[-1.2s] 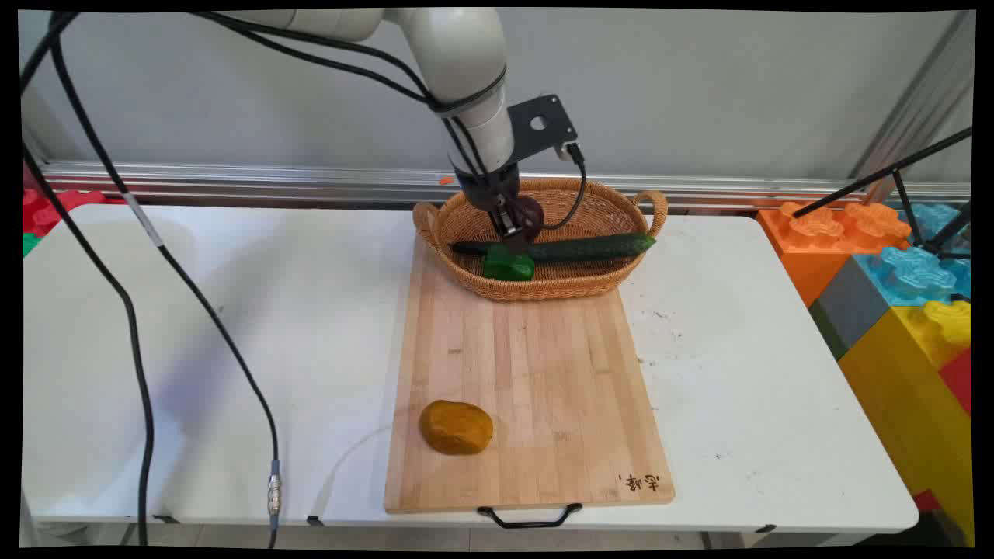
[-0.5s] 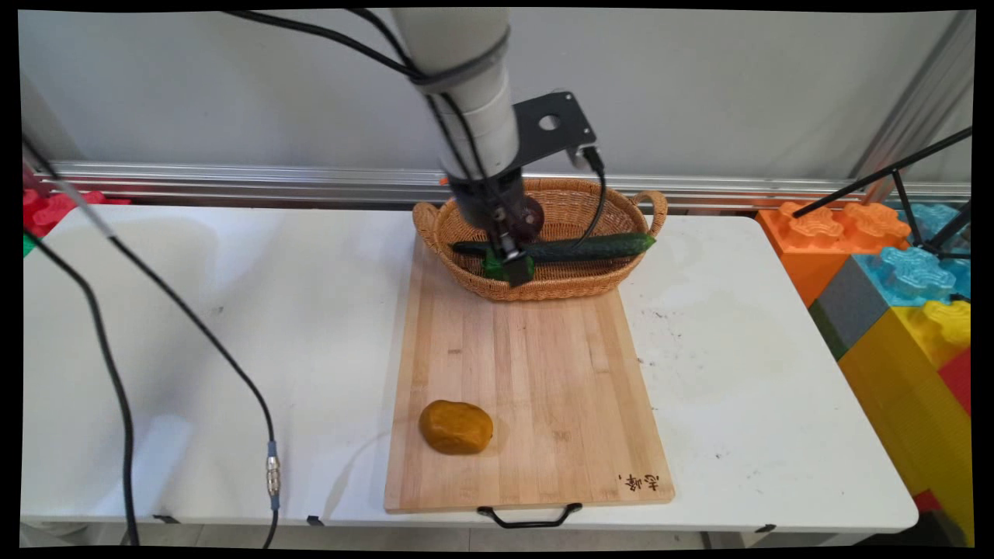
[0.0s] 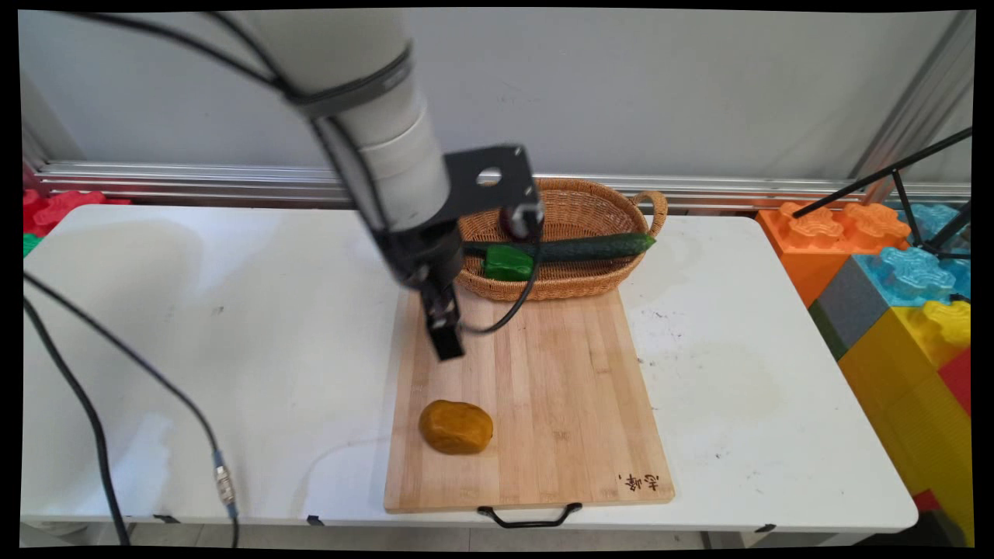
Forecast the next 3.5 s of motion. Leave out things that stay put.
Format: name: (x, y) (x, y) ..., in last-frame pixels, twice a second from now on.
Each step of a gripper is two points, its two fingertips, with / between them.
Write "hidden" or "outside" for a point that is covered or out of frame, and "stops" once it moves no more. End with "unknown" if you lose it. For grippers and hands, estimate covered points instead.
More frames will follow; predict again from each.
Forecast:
yellow-brown potato: (457, 427) (457, 427) (457, 427) (459, 424) (478, 396) (547, 283) (570, 195) (574, 185)
robot gripper: (450, 356)/(446, 318) (415, 418)/(421, 382) (423, 451)/(429, 412) (432, 452)/(441, 411) (454, 422)/(468, 382) (538, 312)/(538, 268) (573, 224)/(561, 185) (584, 205)/(566, 174)

